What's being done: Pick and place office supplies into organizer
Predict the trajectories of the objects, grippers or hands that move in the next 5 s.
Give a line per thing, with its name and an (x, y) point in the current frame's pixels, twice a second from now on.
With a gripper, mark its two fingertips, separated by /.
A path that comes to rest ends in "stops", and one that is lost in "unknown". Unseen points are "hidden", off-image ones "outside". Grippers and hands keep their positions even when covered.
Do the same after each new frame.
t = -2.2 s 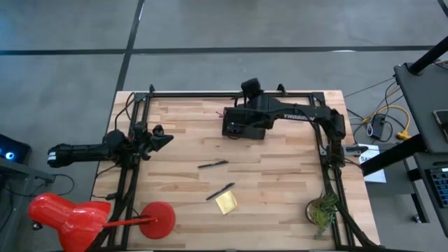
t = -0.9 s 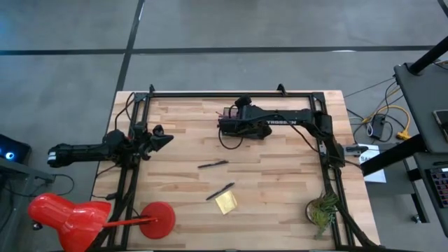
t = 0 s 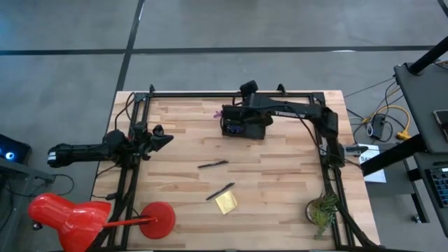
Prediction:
right gripper: (229, 115)/(229, 119) (228, 116)/(228, 120) (227, 115)/(227, 123) (225, 113)/(225, 124) (222, 125)/(222, 136) (219, 141)/(220, 151) (215, 156)/(217, 166) (214, 154)/(215, 161) (213, 148)/(214, 153) (213, 145)/(214, 148) (214, 152)/(214, 155)

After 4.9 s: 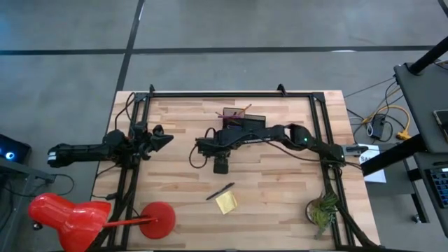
right gripper: (214, 153)/(214, 156) (215, 146)/(215, 148) (221, 136)/(221, 138) (227, 126)/(227, 129) (231, 113)/(231, 115) (231, 115)/(231, 118) (230, 115)/(230, 121) (229, 121)/(231, 131) (228, 144)/(232, 154) (221, 175)/(228, 184) (221, 187)/(225, 192)

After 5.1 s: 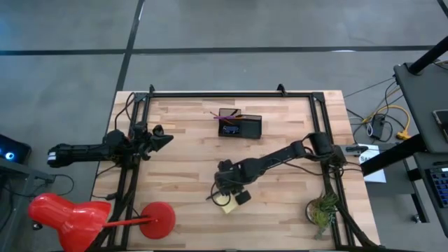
black pen: (221, 191) (222, 177) hidden hidden hidden hidden hidden hidden hidden hidden hidden
yellow sticky note pad: (226, 202) (229, 187) (231, 171) (232, 165) stops
right gripper: (222, 188)/(224, 192) (224, 175)/(226, 178) (227, 131)/(228, 134) (228, 114)/(229, 117) (227, 118)/(227, 121) (225, 118)/(226, 125) (227, 124)/(228, 133) (228, 135)/(233, 140) (229, 145)/(236, 146) (229, 135)/(232, 136) (226, 119)/(228, 121)

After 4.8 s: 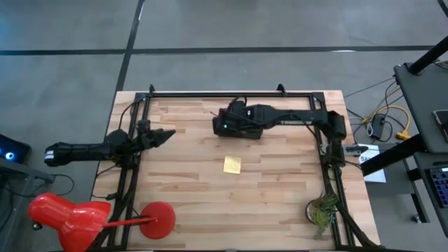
right gripper: (226, 118)/(229, 120) (225, 120)/(227, 122) (225, 122)/(227, 123) (224, 122)/(227, 123) (223, 122)/(226, 123) (222, 121)/(225, 123) (222, 119)/(225, 121) (222, 117)/(225, 119) (222, 116)/(225, 120) (222, 119)/(225, 124) (221, 121)/(225, 129)

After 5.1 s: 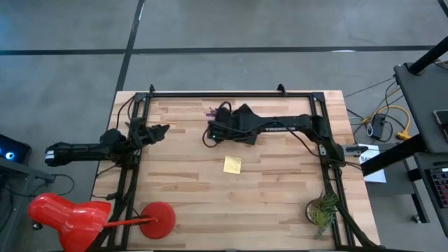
yellow sticky note pad: (232, 165) (232, 165) (232, 165) (233, 165) (234, 162) (237, 144) (246, 125) (245, 129) (245, 131) stops
right gripper: (221, 122)/(225, 130) (230, 145)/(230, 156) (231, 150)/(231, 163) (233, 157)/(233, 170) (234, 158)/(234, 164) (237, 140)/(237, 146) (246, 121)/(245, 127) (245, 125)/(244, 132) (245, 126)/(244, 135) (247, 122)/(245, 133) (247, 120)/(246, 131)

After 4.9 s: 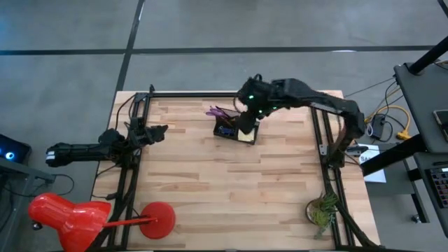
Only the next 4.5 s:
left gripper: (168, 125)/(168, 127) (165, 127)/(165, 130) (167, 134)/(167, 136) (170, 140)/(170, 142) (174, 144)/(174, 146) (170, 143)/(170, 145) stops
right gripper: (244, 120)/(242, 132) (260, 121)/(260, 128) (275, 128)/(276, 136) (290, 136)/(292, 143) (288, 140)/(289, 147) (286, 151)/(290, 158) (287, 159)/(292, 167) (286, 161)/(292, 170) stops

